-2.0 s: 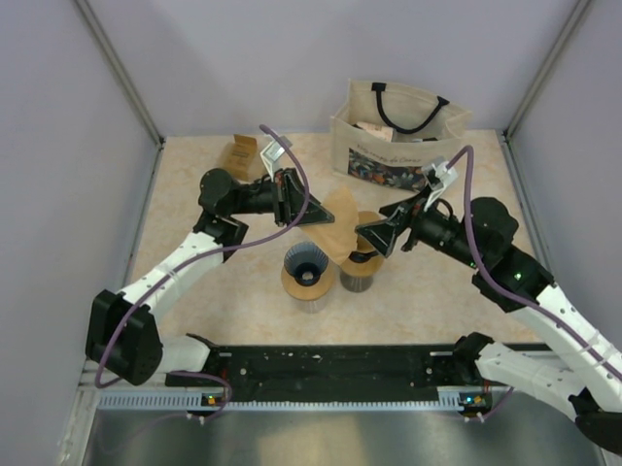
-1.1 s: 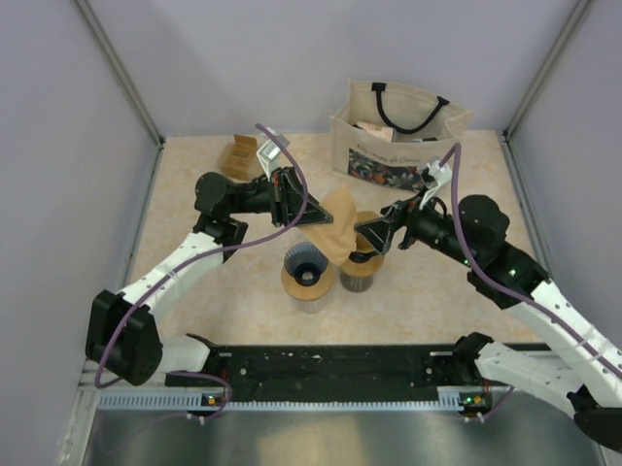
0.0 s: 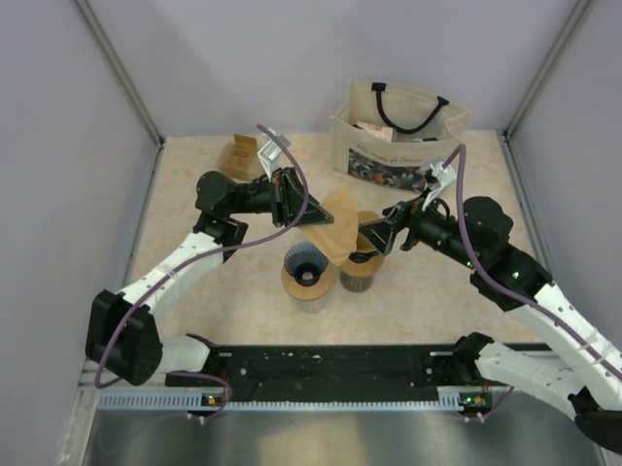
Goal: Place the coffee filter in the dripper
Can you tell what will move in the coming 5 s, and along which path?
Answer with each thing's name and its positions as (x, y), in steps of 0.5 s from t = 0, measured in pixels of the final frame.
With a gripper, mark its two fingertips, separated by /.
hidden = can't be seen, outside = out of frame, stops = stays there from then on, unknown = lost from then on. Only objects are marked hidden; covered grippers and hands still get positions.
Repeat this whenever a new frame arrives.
robot's right gripper: (359, 226)/(383, 210) (355, 226)/(377, 209) (345, 226)/(365, 209) (343, 227)/(362, 210) (360, 226)/(383, 210) (361, 224)/(388, 212) (358, 227)/(382, 213) (353, 226)/(376, 211) (342, 226)/(360, 211) (338, 220)/(356, 208) (337, 211)/(354, 199)

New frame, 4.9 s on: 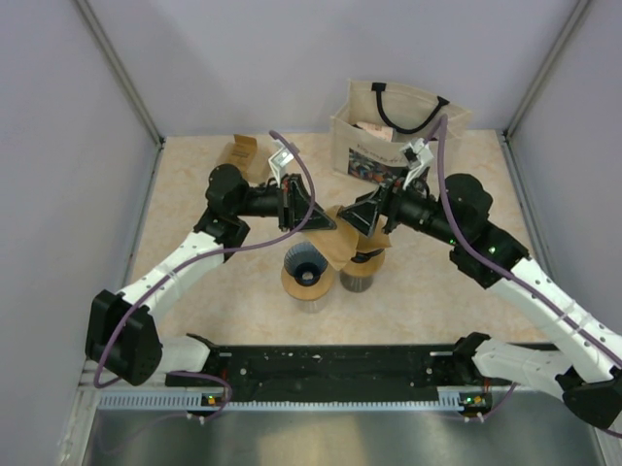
brown paper coffee filter: (334, 236) (330, 234) (333, 230) (332, 230) (330, 232) (329, 233) (328, 233) (344, 198) (330, 184) stops
robot's left gripper: (337, 224)/(337, 224) (335, 224)/(335, 224) (334, 223)/(334, 223) (333, 224)/(333, 224) (331, 227)/(331, 227) (331, 227)/(331, 227) (333, 226)/(332, 227) (316, 195)/(329, 208) (310, 185)/(333, 190) (307, 184)/(332, 185) (313, 184)/(333, 183)
robot's right gripper: (338, 211)/(356, 199) (336, 215)/(348, 206) (342, 225)/(345, 223) (336, 226)/(338, 222) (331, 230)/(334, 225) (333, 230)/(333, 229) (341, 226)/(341, 226) (356, 198)/(357, 198) (337, 182)/(338, 182) stops

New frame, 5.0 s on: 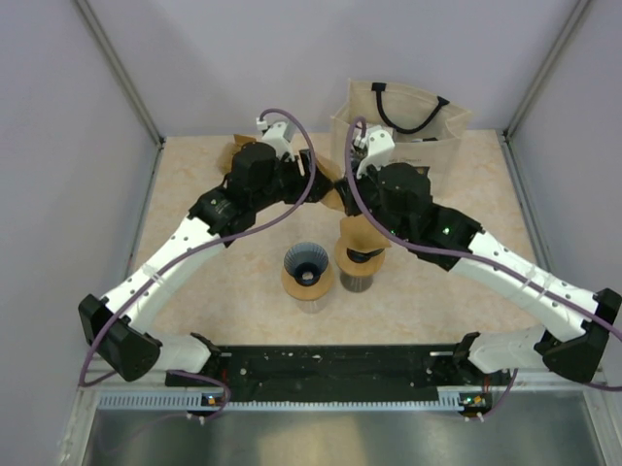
brown paper coffee filter: (328, 183) (329, 187) (328, 185) (328, 190) (326, 195) (311, 204) (303, 221) (309, 246) (310, 247) stops
robot's left gripper: (312, 184)/(332, 183) (315, 182)/(327, 180) (319, 186)/(323, 185) (308, 187)/(310, 187) (308, 189)/(308, 189) (302, 194)/(302, 194) (299, 218)/(299, 218) (304, 247)/(304, 247) (306, 243)/(306, 243) (303, 246)/(303, 246) (301, 255)/(301, 255)
robot's right gripper: (335, 182)/(336, 182) (340, 187)/(340, 187) (341, 182)/(341, 182) (352, 189)/(353, 189) (355, 192)/(355, 192) (335, 205)/(363, 193) (393, 198)/(432, 198) (414, 206)/(454, 211) (412, 207)/(453, 211) stops

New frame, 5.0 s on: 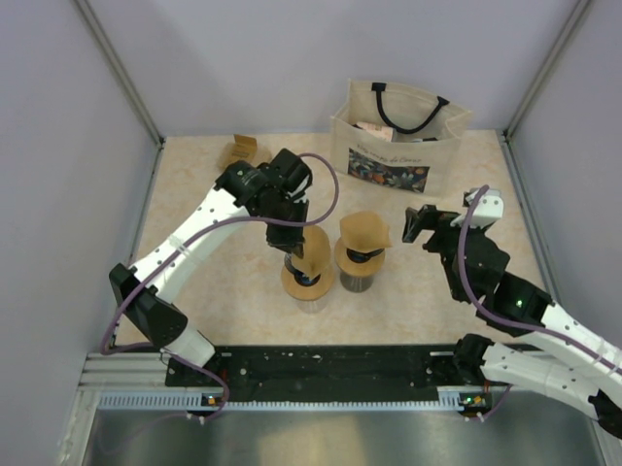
robot's left gripper: (301, 256)/(301, 256) (298, 257)/(298, 257) (295, 257)/(303, 257) (292, 255)/(302, 255) (287, 258)/(292, 258) (286, 261)/(290, 261) (286, 262)/(289, 262) (284, 264)/(285, 264) (283, 267)/(283, 267) (280, 268)/(289, 269) (274, 263)/(295, 264)
robot's right gripper: (409, 208)/(450, 212) (408, 208)/(449, 212) (408, 208)/(449, 211) (390, 211)/(429, 207) (325, 235)/(351, 220) (310, 241)/(326, 230) (311, 246)/(316, 243) (316, 247)/(316, 247) (319, 248)/(319, 248) stops

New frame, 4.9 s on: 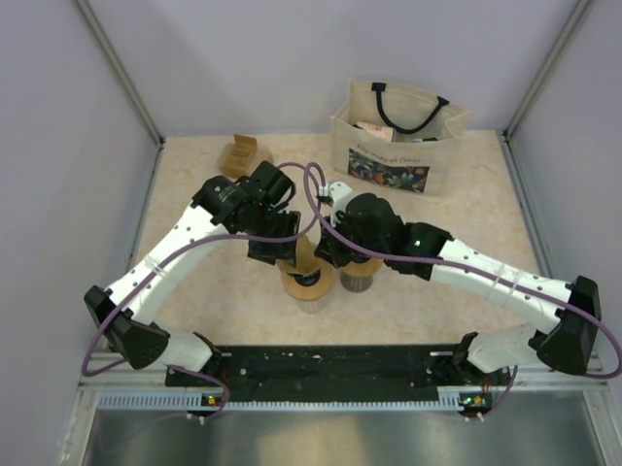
robot's left gripper: (275, 263)/(295, 265) (271, 261)/(293, 262) (269, 260)/(292, 261) (269, 259)/(293, 260) (269, 259)/(293, 260) (268, 266)/(292, 267) (269, 266)/(292, 267) (271, 271)/(294, 272) (271, 267)/(296, 268) (265, 257)/(297, 258) (249, 221)/(287, 220)
robot's right gripper: (316, 252)/(316, 252) (318, 252)/(319, 252) (317, 255)/(319, 253) (314, 255)/(321, 250) (311, 254)/(322, 246) (316, 247)/(322, 242) (321, 254)/(323, 253) (320, 257)/(321, 256) (316, 260)/(325, 252) (315, 252)/(333, 239) (327, 219)/(361, 204)

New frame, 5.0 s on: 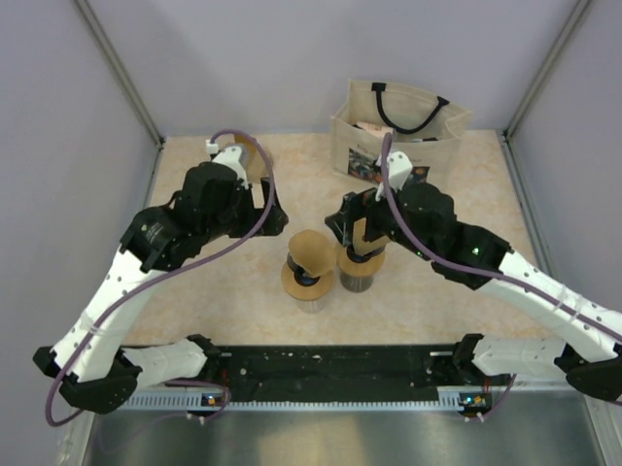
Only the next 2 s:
robot's left gripper: (248, 219)/(286, 218) (248, 212)/(286, 209) (247, 217)/(284, 213) (242, 217)/(280, 212) (184, 213)/(217, 193)
robot's right gripper: (327, 218)/(362, 203) (341, 218)/(374, 208) (332, 247)/(359, 232) (339, 237)/(369, 224) (449, 179)/(483, 199)

